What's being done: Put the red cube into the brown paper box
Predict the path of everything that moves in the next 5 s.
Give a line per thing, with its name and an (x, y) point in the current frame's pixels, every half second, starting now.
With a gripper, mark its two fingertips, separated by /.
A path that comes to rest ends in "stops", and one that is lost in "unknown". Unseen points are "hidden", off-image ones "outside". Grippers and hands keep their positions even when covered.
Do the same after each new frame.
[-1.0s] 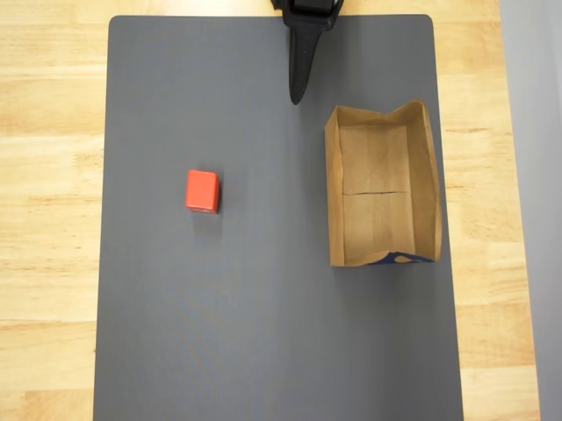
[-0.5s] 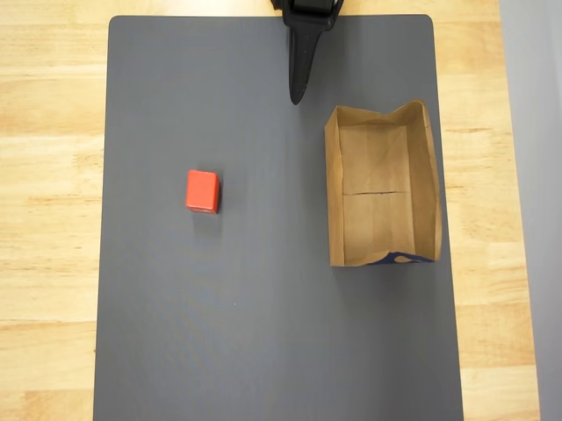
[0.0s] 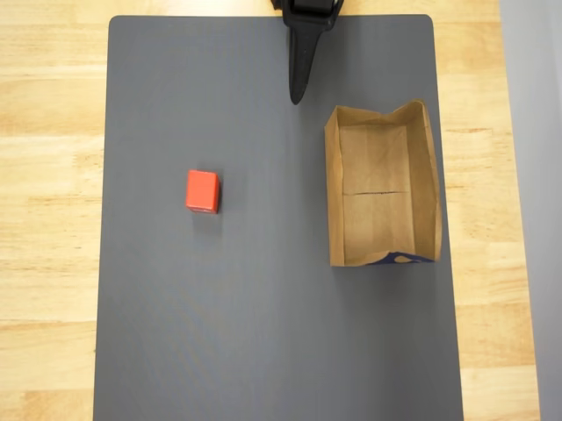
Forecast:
black robot gripper: (296, 103)/(294, 101) (296, 103)/(294, 101) (296, 103)/(294, 101) (296, 103)/(294, 101) (292, 104)/(291, 100) (286, 112)/(287, 100) (266, 133)/(270, 107) (230, 170)/(239, 125) (197, 213)/(208, 148) (194, 236)/(204, 161) (193, 234)/(203, 165)

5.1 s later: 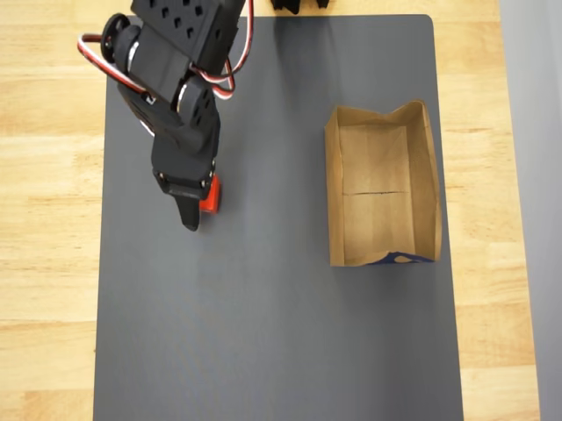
red cube: (203, 191) (203, 185) (192, 208) (246, 204) (347, 179) (372, 163) (365, 157) (353, 147) stops
black robot gripper: (193, 230)/(203, 164) (192, 214)/(202, 165) (181, 234)/(192, 186) (241, 227)/(241, 183) (352, 197)/(330, 160) (384, 180)/(353, 154) (382, 180)/(349, 159) (350, 168)/(326, 151) (284, 129)/(284, 124) (287, 124)/(287, 119) (290, 118)/(289, 115)

